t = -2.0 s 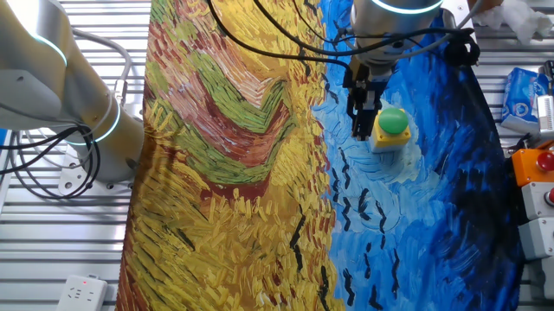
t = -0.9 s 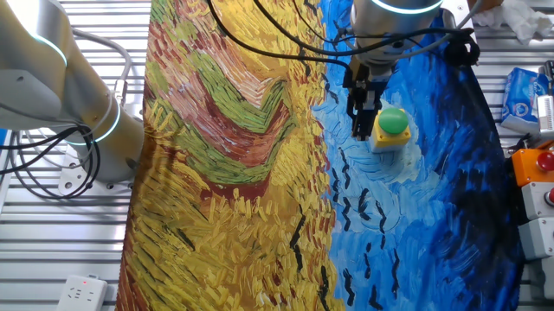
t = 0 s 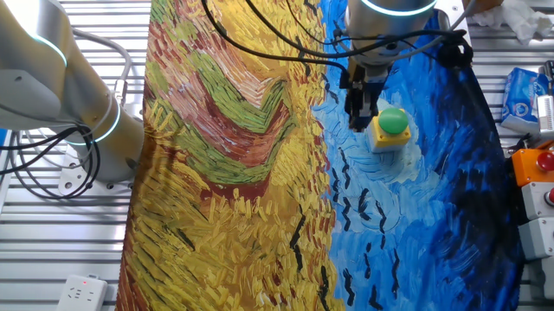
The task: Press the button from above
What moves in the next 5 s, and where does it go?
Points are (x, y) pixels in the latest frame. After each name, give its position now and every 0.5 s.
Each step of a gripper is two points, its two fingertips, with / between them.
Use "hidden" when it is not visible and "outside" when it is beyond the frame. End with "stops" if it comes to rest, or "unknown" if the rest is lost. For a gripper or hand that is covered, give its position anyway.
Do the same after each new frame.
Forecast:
gripper: (352, 99)/(355, 128) (353, 112)/(353, 117) stops

